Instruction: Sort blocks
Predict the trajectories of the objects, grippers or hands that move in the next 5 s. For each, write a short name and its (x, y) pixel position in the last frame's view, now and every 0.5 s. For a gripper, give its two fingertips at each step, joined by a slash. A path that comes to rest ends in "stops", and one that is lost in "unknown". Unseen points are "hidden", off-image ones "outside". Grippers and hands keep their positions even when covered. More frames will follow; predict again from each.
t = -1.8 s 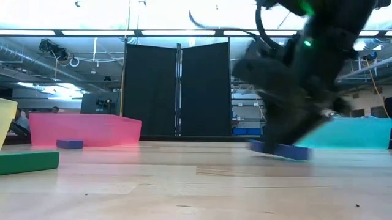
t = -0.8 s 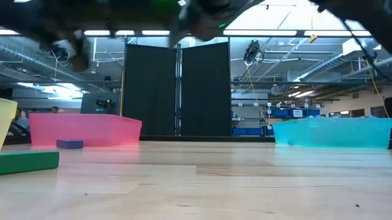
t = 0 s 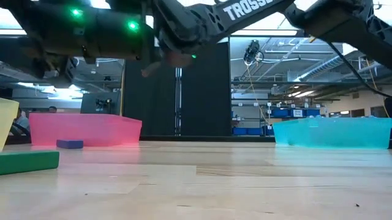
green block: (26, 163) (26, 163) (26, 163) (26, 163) (25, 162) (59, 156) (168, 127) (267, 97) (303, 95) (315, 123) (312, 142)
robot's left gripper: outside outside (104, 73)/(109, 45) (49, 136)/(51, 129) (20, 166)/(14, 177) (27, 179)/(24, 184) (184, 132)/(190, 132) (266, 92)/(273, 88) (309, 86)/(315, 81) (308, 110)/(324, 99) (324, 85)/(338, 74)
robot's right gripper: outside (143, 19)/(155, 39) (259, 15)/(265, 31) (273, 18)/(278, 32) (273, 18)/(278, 32) (273, 18)/(278, 32) outside outside outside outside outside

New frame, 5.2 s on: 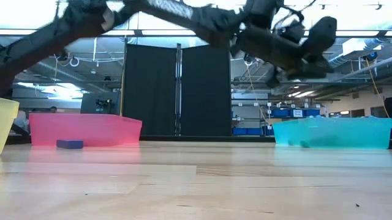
green block: hidden hidden hidden hidden hidden hidden hidden hidden hidden (340, 102) (218, 41)
robot's left gripper: (327, 74)/(336, 69) (244, 37)/(245, 35) (181, 7)/(181, 6) (169, 1)/outside (169, 1)/outside outside outside outside outside outside (155, 46)/(155, 46)
robot's right gripper: outside outside outside/(264, 10) outside outside outside outside outside outside (326, 102)/(328, 104) (189, 29)/(197, 33)

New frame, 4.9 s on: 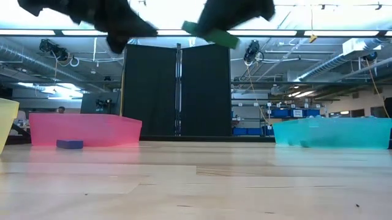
green block: (211, 35) (246, 66) (319, 90) (315, 118) (312, 141) stops
blue block: (70, 144) (70, 144) (70, 144) (70, 144) (70, 144) (70, 144) (70, 144) (69, 144) (66, 144) (63, 143) (80, 124)
yellow plastic bin: (5, 123) (5, 123) (5, 123) (5, 123) (5, 124) (7, 124) (9, 125) (11, 126) (11, 126) (12, 126) (16, 126)
robot's left gripper: (160, 30)/(160, 29) (143, 58)/(144, 56) (124, 79)/(125, 76) (94, 106)/(91, 106) (80, 135)/(60, 140) (83, 139)/(63, 144) (89, 135)/(63, 142) (85, 141)/(57, 147) (87, 144)/(61, 149) (75, 153)/(61, 155) (95, 133)/(86, 134)
robot's right gripper: (199, 35)/(206, 40) (238, 69)/(244, 68) (307, 91)/(316, 92) (283, 89)/(304, 93) (269, 75)/(285, 83) (266, 71)/(282, 79) (266, 71)/(281, 80) (266, 71)/(281, 79) (265, 69)/(279, 78) stops

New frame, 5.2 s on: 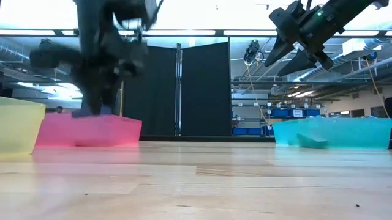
blue block: (92, 112) (11, 17) hidden hidden hidden hidden hidden hidden hidden hidden hidden
robot's left gripper: (107, 116)/(98, 117) (47, 16)/(27, 5) outside (36, 8)/outside outside outside outside outside outside outside outside
robot's right gripper: (265, 66)/(278, 75) (265, 65)/(278, 74) (229, 41)/(238, 59) outside/(148, 30) outside/(10, 48) outside outside outside outside outside outside

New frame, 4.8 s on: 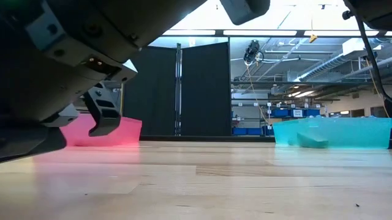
red block: hidden hidden (56, 15) (102, 75) hidden hidden hidden hidden hidden hidden hidden
robot's left gripper: outside outside outside outside outside outside outside (258, 29)/outside outside outside outside
robot's right gripper: outside outside (57, 18)/(73, 19) (104, 76)/(113, 76) (92, 67)/(112, 70) (96, 47)/(117, 51) outside/(252, 11) outside outside outside outside

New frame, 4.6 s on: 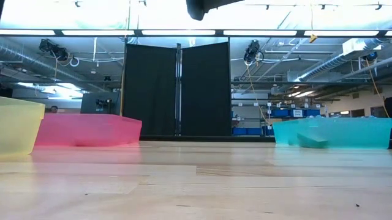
blue block: hidden hidden hidden (381, 156) (381, 156) (381, 156) (367, 138) (354, 119) (340, 100) hidden hidden
robot's left gripper: outside outside outside (203, 40)/(214, 11) (233, 42)/(249, 13) (226, 42)/(240, 14) (205, 2)/outside outside outside outside outside
robot's right gripper: outside outside outside outside outside outside outside outside (341, 109)/(345, 115) outside/(164, 4) outside

